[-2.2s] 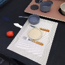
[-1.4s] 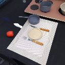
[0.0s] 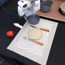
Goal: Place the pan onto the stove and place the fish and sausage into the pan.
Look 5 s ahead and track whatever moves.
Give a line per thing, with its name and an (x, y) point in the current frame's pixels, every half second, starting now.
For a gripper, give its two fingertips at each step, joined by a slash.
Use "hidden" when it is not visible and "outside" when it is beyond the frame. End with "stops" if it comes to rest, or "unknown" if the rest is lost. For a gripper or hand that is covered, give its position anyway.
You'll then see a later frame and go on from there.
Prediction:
gray long-handled pan: (33, 19) (33, 19) (33, 19) (33, 19) (34, 19) (36, 17) (35, 12) (33, 6) (33, 3) (33, 3) (33, 3)
robot gripper: (26, 20)/(34, 16) (26, 22)/(34, 19) (26, 23)/(33, 20) (27, 23)/(31, 21) (29, 23)/(30, 22) (30, 20)/(32, 19) (30, 15)/(31, 14) (28, 9)/(29, 8) (28, 6)/(29, 5) (29, 5)/(30, 5) (29, 6)/(30, 5)

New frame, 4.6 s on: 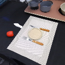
gray long-handled pan: (33, 3) (33, 3) (34, 4) (34, 5) stops
robot gripper: (29, 5)/(30, 5) (29, 6)/(31, 5) (30, 7)/(31, 6) (30, 6)/(33, 5) (30, 5)/(34, 3) (28, 7)/(34, 4) (25, 8)/(33, 4) (20, 14)/(28, 9) (16, 20)/(24, 15) (16, 23)/(23, 18) (16, 27)/(22, 20)

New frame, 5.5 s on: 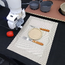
white toy fish: (18, 26) (18, 26) (19, 25) (21, 19) (25, 7) (29, 2) (34, 0) (35, 0) (34, 1) (35, 4) (35, 5)
robot gripper: (17, 30)/(21, 23) (18, 28)/(20, 25) (19, 27)/(20, 25) (21, 21)/(22, 19) (25, 9)/(26, 7) (30, 3)/(31, 1) (34, 1)/(35, 0) (35, 1)/(36, 0) (35, 2)/(35, 0) (34, 3)/(36, 0) (33, 1)/(37, 0)

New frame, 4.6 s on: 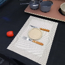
robot gripper: (34, 4)/(37, 0) (32, 1)/(37, 0) (28, 4)/(34, 1) (24, 8)/(30, 2) (19, 15)/(25, 9) (14, 24)/(19, 17) (9, 33)/(12, 25) (9, 36)/(12, 28) (10, 38)/(11, 30) (9, 38)/(10, 32) (11, 37)/(13, 32)

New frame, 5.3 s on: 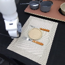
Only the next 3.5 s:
red toy pepper: hidden hidden (24, 12) (27, 8) (31, 1) (32, 0) (33, 1) (34, 3)
robot gripper: (14, 36)/(15, 31) (18, 27)/(19, 22) (23, 19)/(23, 14) (27, 11)/(27, 7) (30, 4)/(31, 0) (30, 2)/(32, 0) (31, 3)/(33, 0) (31, 3)/(35, 0)

